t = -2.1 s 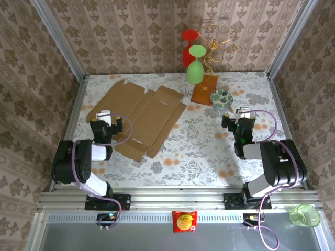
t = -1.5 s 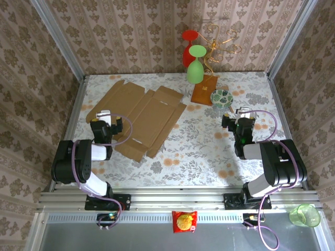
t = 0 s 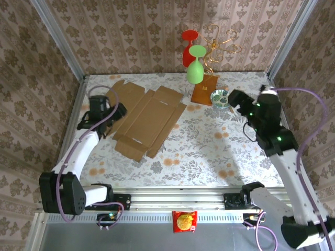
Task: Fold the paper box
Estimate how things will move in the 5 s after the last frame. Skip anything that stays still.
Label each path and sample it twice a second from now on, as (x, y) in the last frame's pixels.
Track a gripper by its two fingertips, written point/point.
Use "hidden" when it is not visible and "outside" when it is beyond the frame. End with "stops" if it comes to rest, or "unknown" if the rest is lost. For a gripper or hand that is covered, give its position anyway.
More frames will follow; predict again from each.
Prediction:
brown cardboard box: (137, 118) (137, 118) (137, 118) (137, 118) (137, 118) (137, 116) (142, 111) (143, 109) (142, 109) (141, 109) (140, 100)
green plastic wine glass: (196, 66) (196, 66) (196, 66) (196, 66) (196, 66) (196, 66) (196, 66) (196, 66) (195, 66) (192, 68) (189, 63)
robot's left gripper: (114, 114)/(122, 108) (124, 137)/(132, 132) (131, 149)/(146, 152) (135, 148)/(148, 155) (139, 152)/(147, 156) (142, 153)/(142, 153) (144, 148)/(145, 148) (144, 148)/(144, 149) (136, 135)/(145, 137) (103, 118)/(111, 113) (111, 120)/(118, 115)
robot's right gripper: (234, 93)/(249, 102) (203, 124)/(211, 130) (194, 125)/(201, 132) (191, 128)/(198, 135) (191, 128)/(198, 136) (189, 129)/(196, 137) (174, 121)/(180, 131) (169, 119)/(173, 127) (171, 119)/(171, 119) (156, 104)/(156, 104) (146, 91)/(146, 92)

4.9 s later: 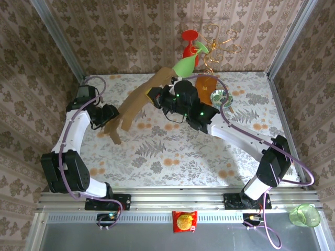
brown cardboard box: (139, 101) (146, 90) (149, 86) (151, 82) (149, 88) (143, 110) (151, 122) (159, 131) (166, 129) (173, 127) (174, 126)
green plastic wine glass: (188, 63) (193, 64) (193, 63) (198, 64) stops
robot's left gripper: (110, 120)/(117, 115) (123, 123)/(129, 119) (123, 120)/(129, 115) (119, 119)/(125, 114) (99, 109)/(106, 103) (78, 106)/(87, 97) (87, 107)/(95, 98) (115, 103)/(123, 96) (132, 104)/(139, 97) (141, 105)/(147, 98) (140, 102)/(145, 95)
robot's right gripper: (147, 93)/(147, 93) (145, 86)/(145, 86) (147, 81)/(147, 81) (144, 84)/(144, 84) (139, 63)/(139, 63) (122, 92)/(123, 93) (136, 102)/(136, 102) (156, 99)/(156, 99) (168, 97)/(168, 97) (170, 97)/(170, 97) (174, 96)/(174, 97)

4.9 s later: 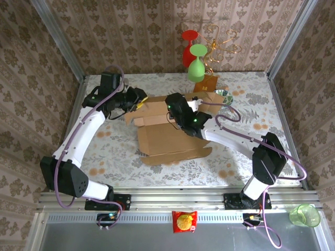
brown cardboard box: (172, 127) (182, 124) (182, 125) (183, 124) (183, 124) (182, 127) (182, 129) (181, 126) (186, 132) (188, 135) (191, 134)
robot's left gripper: (144, 101)/(147, 97) (112, 110)/(113, 107) (135, 125)/(135, 123) (142, 122)/(142, 119) (148, 120)/(148, 117) (149, 127)/(151, 123) (140, 130)/(143, 124) (125, 140)/(128, 133) (123, 130)/(127, 125) (128, 130)/(131, 127) (141, 124)/(145, 123)
robot's right gripper: (172, 96)/(172, 97) (182, 93)/(182, 93) (183, 94)/(183, 94) (184, 93)/(184, 93) (185, 92)/(185, 92) (184, 93)/(184, 93) (183, 96)/(183, 96) (179, 97)/(179, 97) (180, 106)/(180, 106) (182, 106)/(182, 106) (183, 104)/(183, 105)

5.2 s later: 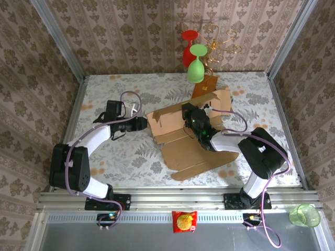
brown cardboard box: (192, 134) (192, 133) (189, 132) (185, 128) (181, 124) (178, 120) (178, 119) stops
robot's left gripper: (144, 124)/(148, 124) (148, 126)/(152, 126) (143, 121)/(149, 122) (133, 121)/(139, 121) (127, 118)/(134, 117) (126, 121)/(134, 120) (132, 128)/(137, 128) (138, 125)/(144, 128) (142, 126)/(148, 129) (145, 127)/(151, 130) (148, 126)/(153, 129)
robot's right gripper: (184, 104)/(184, 104) (182, 103)/(182, 103) (180, 101)/(180, 101) (176, 101)/(176, 101) (173, 97)/(173, 97) (176, 104)/(176, 105) (174, 102)/(174, 102) (173, 101)/(173, 101) stops

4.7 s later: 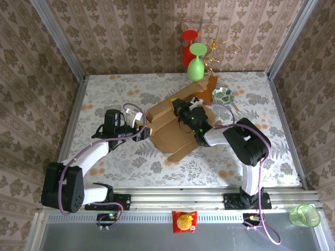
brown cardboard box: (181, 119) (180, 118) (178, 117) (175, 117) (166, 120) (173, 122) (179, 124) (185, 126) (186, 126) stops
robot's left gripper: (146, 127)/(152, 130) (149, 126)/(154, 128) (146, 123)/(153, 125) (146, 123)/(153, 124) (132, 124)/(139, 124) (138, 122)/(144, 124) (129, 120)/(135, 119) (134, 119)/(138, 119) (143, 123)/(148, 126) (145, 123)/(150, 127) (147, 124)/(151, 127)
robot's right gripper: (172, 100)/(172, 100) (172, 100)/(172, 100) (173, 100)/(173, 100) (169, 101)/(169, 101) (165, 107)/(165, 107) (175, 110)/(175, 111) (180, 104)/(180, 104) (178, 101)/(178, 102) stops

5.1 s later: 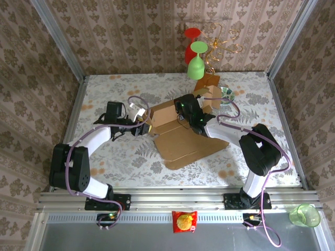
robot's left gripper: (147, 124)/(151, 127) (143, 120)/(148, 123) (133, 117)/(139, 120) (131, 111)/(135, 113) (142, 120)/(145, 123) (148, 122)/(152, 126) (151, 124)/(156, 127) (150, 121)/(156, 124) (148, 119)/(155, 120) (149, 116)/(156, 117) (148, 115)/(155, 115)

